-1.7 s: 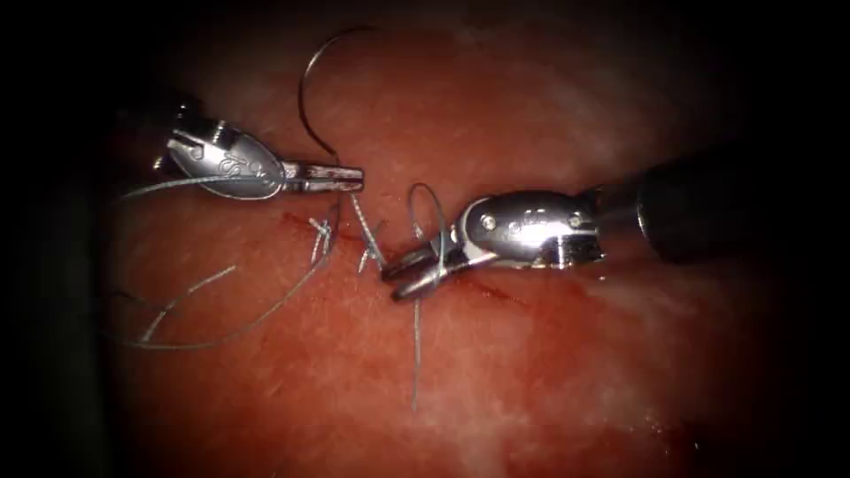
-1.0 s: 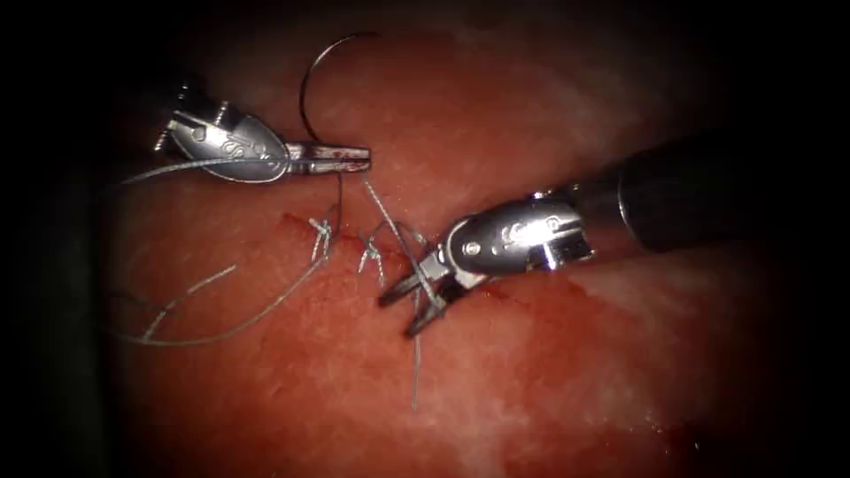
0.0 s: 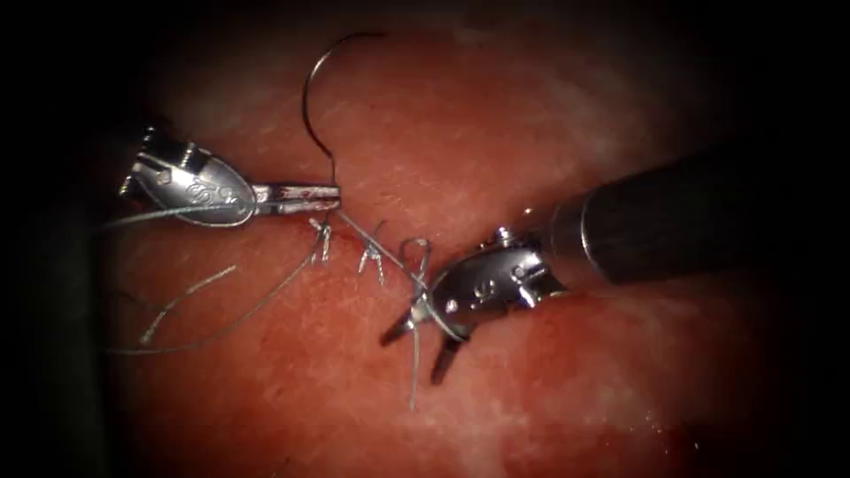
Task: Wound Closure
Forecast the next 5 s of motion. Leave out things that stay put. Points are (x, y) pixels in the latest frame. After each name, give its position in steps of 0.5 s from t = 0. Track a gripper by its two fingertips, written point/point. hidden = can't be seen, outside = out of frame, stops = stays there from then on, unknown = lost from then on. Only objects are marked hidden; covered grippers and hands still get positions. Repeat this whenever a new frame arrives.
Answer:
curved suture needle: (319, 77) (319, 75) (325, 79) (334, 86) (334, 99) (323, 118) (320, 122) (324, 135) stops
long braided suture thread: (239, 274) (234, 298) (236, 338) (247, 358) (256, 362) (259, 368) (259, 369) (254, 361) (263, 353) (234, 331) (226, 309)
short suture tail: (414, 372) (412, 364) (400, 327) (402, 263) (423, 223) (429, 204) (428, 199) (455, 191) (468, 193) (472, 197) (474, 199)
left gripper: (340, 193)/(340, 204) (322, 256)/(322, 267) (288, 395)/(287, 403) outside outside outside outside outside outside (382, 324)/(380, 348) (399, 314)/(394, 340)
right gripper: (382, 343)/(434, 382) (398, 351)/(417, 365) (391, 325)/(398, 334) (399, 262)/(407, 276) (422, 220)/(430, 236) (425, 202)/(431, 216) (423, 198)/(426, 210) (456, 171)/(452, 211) (545, 191)/(534, 239) (425, 206)/(409, 263) (325, 225)/(312, 271)

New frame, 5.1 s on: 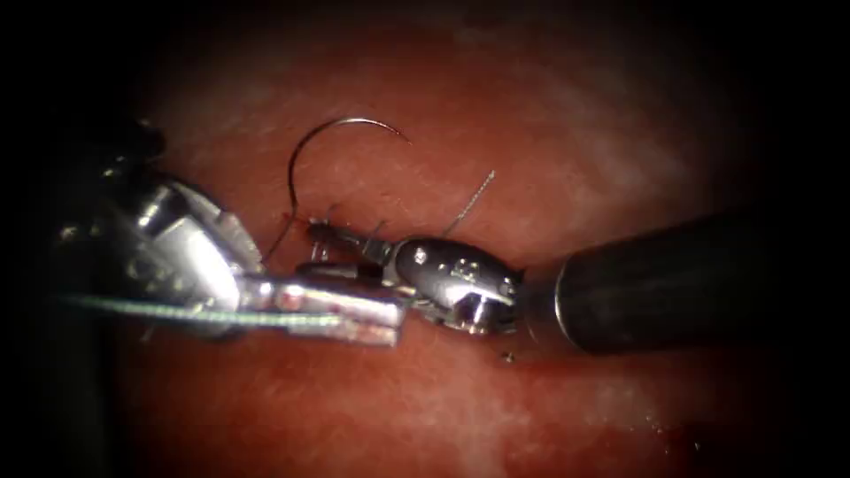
curved suture needle: (327, 139) (327, 139) (320, 134) (292, 114) (285, 113) stops
long braided suture thread: (226, 305) (240, 238) (247, 244) (252, 278) (254, 291) (259, 295) (259, 295) (257, 295) (252, 295) stops
short suture tail: (474, 199) (474, 199) (474, 199) (474, 200) (475, 202) (475, 202) (475, 202) (469, 203) (454, 204) (453, 204) (448, 197)
left gripper: (404, 312)/(397, 339) (387, 190)/(384, 209) (381, 187)/(378, 201) (386, 213)/(384, 226) (394, 248)/(393, 260) (408, 269)/(407, 281) (410, 271)/(407, 283) (406, 270)/(404, 283) (396, 266)/(394, 279) (392, 267)/(389, 280) (386, 270)/(383, 283)
right gripper: (308, 230)/(296, 272) (304, 273)/(297, 309) (324, 284)/(321, 327) (376, 239)/(367, 307) (415, 210)/(402, 265) (437, 204)/(432, 221) (452, 207)/(448, 216) (452, 207)/(448, 212) (430, 203)/(426, 207) (429, 219)/(417, 224) (435, 204)/(413, 211)

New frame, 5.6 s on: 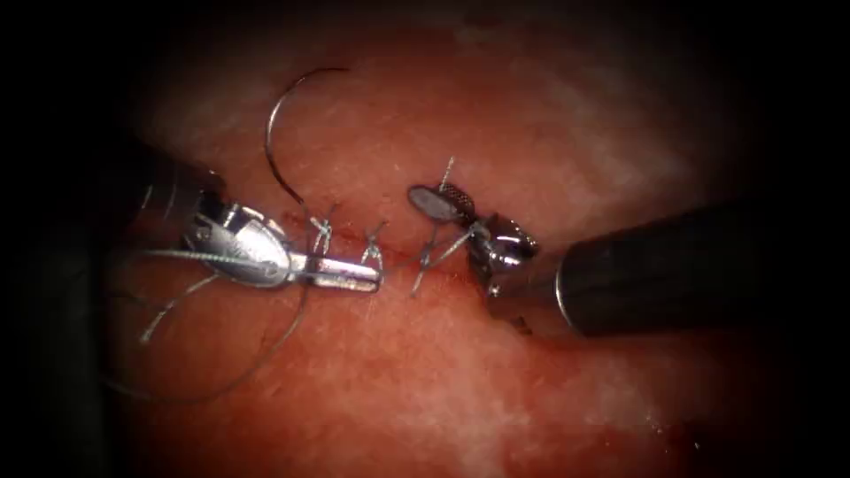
long braided suture thread: (246, 297) (240, 260) (235, 223) (252, 200) (269, 177) (272, 173) (272, 173) (271, 172) (269, 171) (268, 172) (264, 180)
short suture tail: (442, 189) (432, 210) (421, 231) (428, 259) (434, 287) (428, 296) (418, 300) (416, 307) (415, 314) (414, 321) (419, 327)
left gripper: (379, 274)/(376, 287) (371, 187)/(369, 200) (363, 100)/(361, 113) outside outside outside outside outside outside outside outside
right gripper: (442, 186)/(409, 194) (427, 210)/(408, 218) (412, 235)/(406, 242) (421, 259)/(415, 268) (430, 282)/(425, 294) (424, 292)/(419, 303) (414, 297)/(410, 308) (413, 305)/(408, 316) (412, 313)/(406, 323) (415, 317)/(406, 332) (439, 311)/(418, 346)

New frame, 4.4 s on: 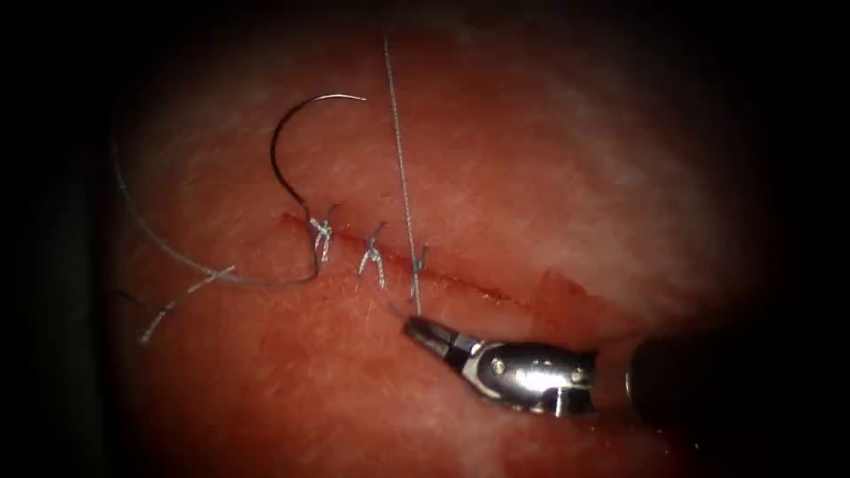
long braided suture thread: (268, 170) (265, 179) (261, 187) (257, 194) (252, 199) (255, 206) (257, 213) (258, 218) (253, 211) (248, 210) (239, 232)
short suture tail: (413, 320) (418, 326) (423, 332) (427, 336) (429, 336) (432, 336) stops
left gripper: outside outside outside outside (437, 0)/(442, 9) (454, 18)/(459, 32) (471, 35)/(475, 54) (483, 49)/(487, 71) (472, 46)/(476, 65) (443, 50)/(447, 67) (343, 81)/(347, 96)
right gripper: (410, 319)/(404, 329) (434, 312)/(415, 343) (458, 305)/(427, 357) (463, 272)/(424, 333) (440, 199)/(397, 254) (411, 208)/(382, 246) (383, 216)/(368, 238) (384, 219)/(377, 232) (504, 196)/(484, 231) (601, 177)/(571, 229) (607, 174)/(576, 226)

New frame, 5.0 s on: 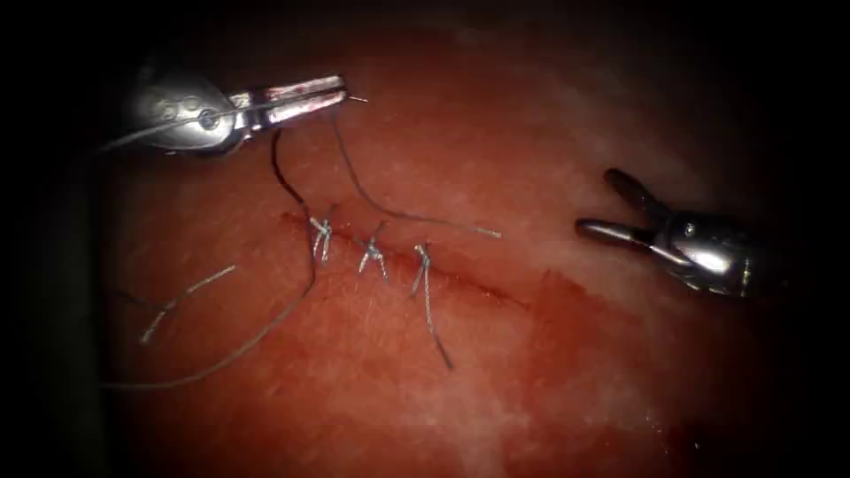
curved suture needle: (295, 127) (316, 132) stops
long braided suture thread: (239, 232) (220, 368) (216, 429) (180, 418) (182, 415) (185, 413) (192, 407) (201, 400) (211, 393) stops
left gripper: (343, 81)/(347, 96) (405, 348)/(401, 380) (540, 381)/(529, 464) (389, 232)/(391, 413) (422, 269)/(423, 401) (454, 306)/(454, 389) (466, 322)/(465, 373) (462, 322)/(462, 356) (459, 323)/(460, 338) stops
right gripper: (607, 174)/(576, 226) (588, 176)/(557, 229) (582, 179)/(551, 232) (575, 180)/(542, 234) (569, 182)/(536, 236) (563, 185)/(531, 238) (534, 200)/(509, 255) (491, 222)/(475, 281) (447, 245)/(442, 308) (399, 257)/(398, 319) (380, 272)/(381, 315)

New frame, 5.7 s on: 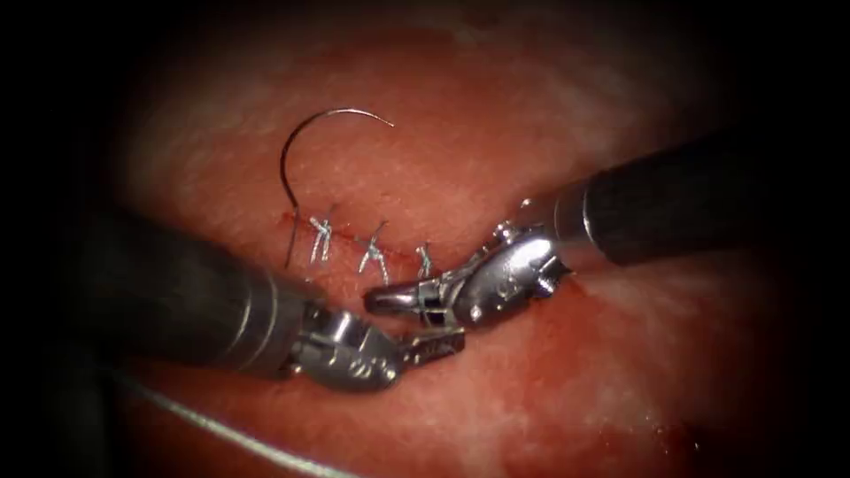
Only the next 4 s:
curved suture needle: (315, 133) (315, 133) (315, 133) (315, 133) (315, 133) (315, 133) (315, 133) (315, 133) (309, 114)
long braided suture thread: (199, 401) (249, 317) (299, 233) (339, 166) (338, 166) (337, 166) (339, 165) (340, 165) (347, 158)
short suture tail: (434, 340) (357, 289) (281, 237) (219, 198) (220, 205) (220, 212) stops
left gripper: (462, 336)/(464, 347) (379, 277)/(381, 288) (295, 218)/(298, 229) (226, 165)/(231, 183) (216, 133)/(229, 190) (206, 101)/(227, 197) (272, 86)/(282, 181) (309, 102)/(275, 184) (317, 136)/(293, 171)
right gripper: (365, 295)/(367, 307) (404, 267)/(398, 301) (442, 239)/(429, 294) (472, 217)/(454, 290) (471, 219)/(453, 293) (469, 222)/(452, 296) (478, 223)/(462, 297) stops

